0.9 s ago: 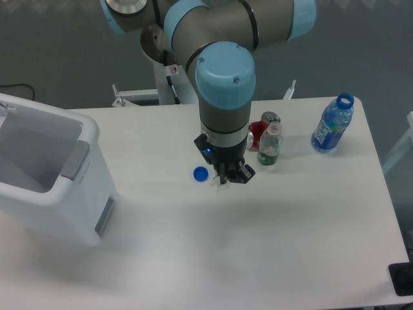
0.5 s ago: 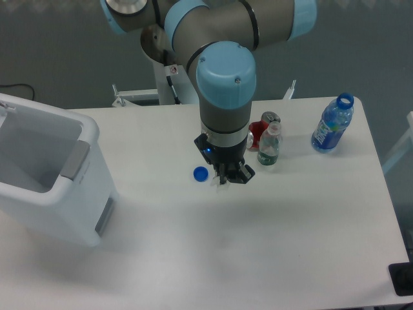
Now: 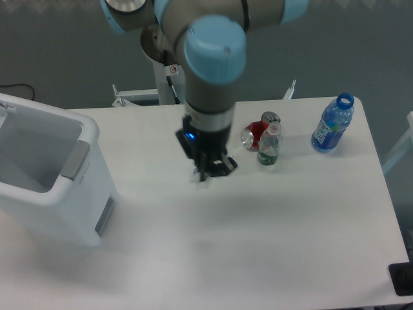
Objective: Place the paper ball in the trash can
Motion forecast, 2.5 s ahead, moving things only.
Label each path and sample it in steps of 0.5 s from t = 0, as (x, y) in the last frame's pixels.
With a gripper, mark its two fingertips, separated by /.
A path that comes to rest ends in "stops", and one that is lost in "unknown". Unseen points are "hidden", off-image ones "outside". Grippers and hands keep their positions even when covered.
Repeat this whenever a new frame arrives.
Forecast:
white paper ball: (201, 180) (132, 158) (51, 150) hidden hidden hidden
gripper: (209, 177)/(209, 177) (125, 154)/(125, 154) (42, 141)/(39, 138) (9, 137)/outside (95, 148)/(63, 122) (205, 155)/(173, 134)

